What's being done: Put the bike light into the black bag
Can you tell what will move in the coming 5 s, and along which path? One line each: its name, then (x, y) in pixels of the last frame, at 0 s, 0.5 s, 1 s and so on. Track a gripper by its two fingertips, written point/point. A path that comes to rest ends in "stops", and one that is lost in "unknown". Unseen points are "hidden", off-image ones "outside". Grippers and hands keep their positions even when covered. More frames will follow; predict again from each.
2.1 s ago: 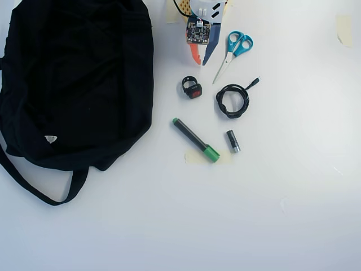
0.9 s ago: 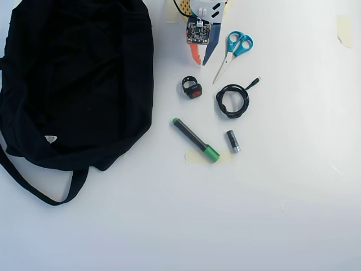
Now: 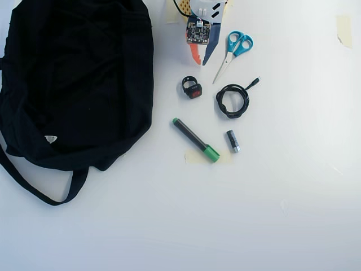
orange and blue gripper: (200, 64)/(204, 65) (200, 64)/(204, 65) (200, 64)/(204, 65) (201, 63)/(205, 64) (201, 62)/(205, 62) (202, 63)/(206, 65) (202, 72)/(206, 73) (203, 79)/(208, 81) (205, 92)/(211, 94) (207, 111)/(213, 112) (207, 132)/(213, 133)

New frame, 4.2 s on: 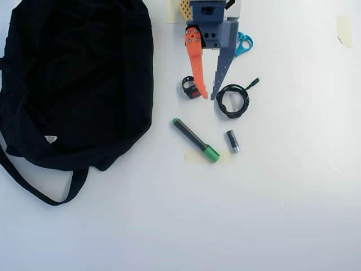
orange and blue gripper: (206, 99)/(212, 100) (207, 119)/(213, 120) (207, 140)/(214, 141) (208, 157)/(214, 158) (201, 157)/(207, 159) (196, 147)/(202, 149) (197, 121)/(202, 122) (199, 96)/(204, 96) (199, 90)/(204, 90) stops

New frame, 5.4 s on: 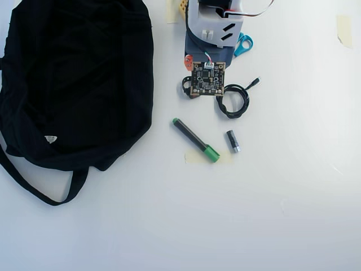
orange and blue gripper: (199, 89)/(204, 90) (201, 84)/(206, 83) (202, 78)/(206, 77) (203, 75)/(206, 73) (203, 75)/(206, 71) (202, 79)/(205, 75) (203, 80)/(204, 76) (203, 80)/(204, 76) (204, 80)/(205, 76) (208, 80)/(208, 76) (209, 80)/(209, 76)

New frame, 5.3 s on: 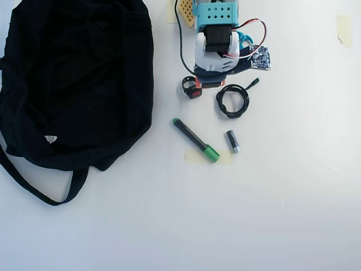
orange and blue gripper: (211, 81)/(210, 76) (211, 81)/(210, 77) (209, 90)/(208, 77) (206, 99)/(206, 77) (205, 103)/(205, 77) (205, 109)/(204, 77) (204, 114)/(202, 77) (202, 115)/(199, 77) (199, 115)/(196, 77) (198, 118)/(195, 79) (198, 121)/(194, 79)

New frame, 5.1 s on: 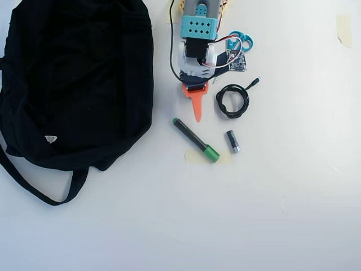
orange and blue gripper: (199, 121)/(194, 79) (197, 123)/(193, 82) (197, 123)/(193, 82) (197, 123)/(193, 82) (197, 123)/(193, 82) (197, 124)/(193, 82) (196, 121)/(193, 83) (194, 115)/(193, 83) (192, 109)/(192, 83) (192, 103)/(192, 83) (193, 97)/(192, 83)

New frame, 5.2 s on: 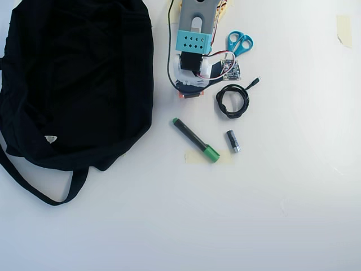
orange and blue gripper: (193, 95)/(192, 83) (194, 89)/(193, 78) (194, 87)/(193, 76) (194, 86)/(193, 75) (194, 83)/(193, 72) (193, 80)/(193, 69) (190, 74)/(191, 63) (184, 69)/(187, 58) (173, 70)/(179, 63) (162, 72)/(171, 68) (153, 73)/(164, 71)

